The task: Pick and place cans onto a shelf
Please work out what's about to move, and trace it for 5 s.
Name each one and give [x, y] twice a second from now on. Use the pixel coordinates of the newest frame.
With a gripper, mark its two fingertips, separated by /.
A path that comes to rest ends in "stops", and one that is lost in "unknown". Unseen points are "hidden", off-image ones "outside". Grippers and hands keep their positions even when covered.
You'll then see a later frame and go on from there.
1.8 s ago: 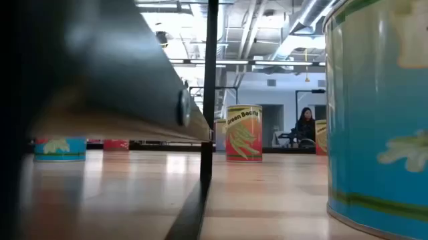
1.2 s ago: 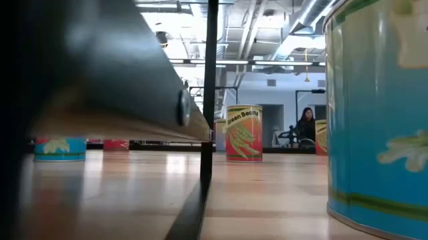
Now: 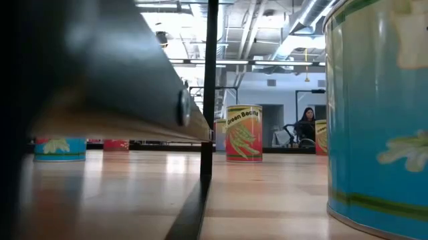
blue tomato can: [416, 111] [416, 111] [416, 111] [416, 111] [416, 111] [416, 111] [412, 111] [398, 112] [377, 102] [358, 77] [282, 32]
robot's right gripper: [326, 79]/[327, 79] [327, 49]/[327, 50] [321, 54]/[321, 54] [331, 18]/[330, 18] outside outside outside outside/[420, 23] [378, 41]/[365, 45] [350, 18]/[349, 19] outside

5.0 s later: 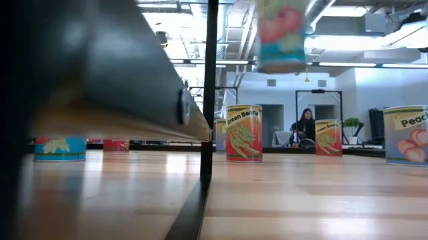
blue tomato can: [282, 32] [171, 15] hidden hidden hidden hidden hidden hidden hidden hidden hidden
robot's left gripper: [118, 80]/[118, 80] [119, 79]/[119, 79] [119, 81]/[119, 81] [119, 81]/[119, 81] [119, 81]/[119, 81] [119, 82]/[119, 82] [119, 80]/[119, 80] [119, 80]/[119, 80] [118, 73]/[118, 73] [113, 49]/[113, 49] [114, 5]/[114, 5]
robot's right gripper: outside outside outside outside outside outside outside outside [248, 25]/[248, 26] [230, 48]/[230, 48] [243, 45]/[243, 45]

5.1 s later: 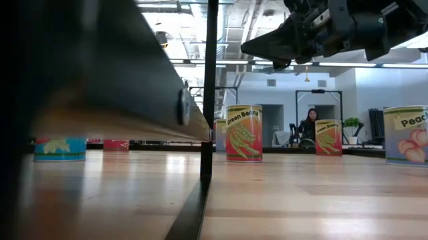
robot's left gripper: outside outside [73, 13]/[56, 9] [3, 0]/outside outside outside outside outside outside outside [131, 73]/[131, 73]
robot's right gripper: [243, 47]/[243, 47] [244, 46]/[244, 46] [244, 46]/[244, 46] [244, 46]/[244, 46] [244, 45]/[244, 46] [244, 46]/[244, 46] [245, 45]/[244, 45] [245, 45]/[244, 45] [245, 43]/[245, 44] [251, 37]/[251, 37] [241, 40]/[241, 40]

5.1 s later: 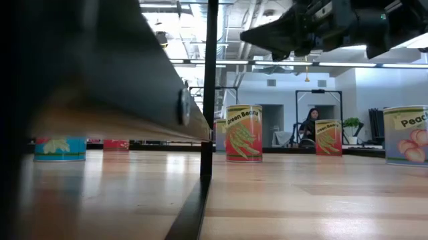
robot's left gripper: [130, 84]/[130, 84] [127, 113]/[127, 115] [128, 117]/[128, 118] [128, 80]/[128, 80] [105, 16]/[105, 16] [20, 3]/[20, 3] outside outside outside outside outside
robot's right gripper: [243, 35]/[243, 35] [247, 25]/[247, 25] [247, 25]/[247, 25] [247, 25]/[247, 25] [247, 24]/[247, 25] [247, 25]/[247, 25] [247, 25]/[247, 25] [247, 25]/[247, 25] [247, 26]/[247, 26] [247, 26]/[247, 26] [249, 22]/[248, 22]

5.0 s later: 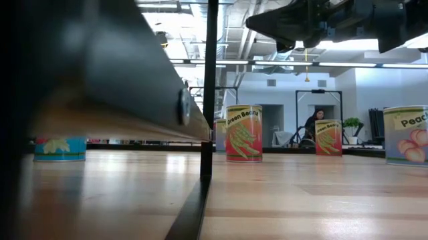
green beans can: [244, 133] [244, 133] [244, 133] [244, 133] [244, 133] [244, 133] [244, 133] [235, 134] [212, 69] [158, 10] hidden
robot's left gripper: outside outside [147, 28]/[147, 28] [166, 31]/[166, 31] [165, 38]/[165, 38] [166, 32]/[166, 32] [167, 35]/[167, 35] [163, 26]/[163, 26] [147, 21]/[147, 21] [145, 36]/[145, 36] [145, 37]/[145, 37]
robot's right gripper: [249, 22]/[248, 22] outside [252, 28]/[252, 28] [280, 49]/[280, 49] [316, 58]/[316, 59] [271, 65]/[270, 66] [243, 103]/[243, 101] [232, 115]/[232, 114] [216, 41]/[216, 42] outside outside

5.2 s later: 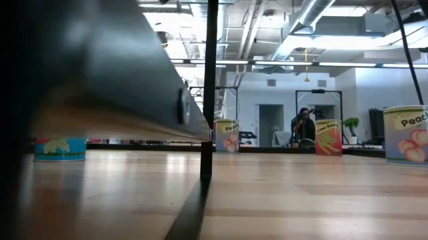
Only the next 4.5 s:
robot's left gripper: [145, 37]/[145, 37] [145, 38]/[145, 38] [145, 39]/[145, 39] [143, 38]/[143, 38] [127, 21]/[127, 21] [139, 33]/[139, 33] [159, 43]/[159, 43] [155, 58]/[155, 58] [132, 56]/[132, 56] [105, 49]/[105, 49]
robot's right gripper: outside outside outside outside outside outside [249, 13]/[249, 13] [251, 8]/[251, 8] stops

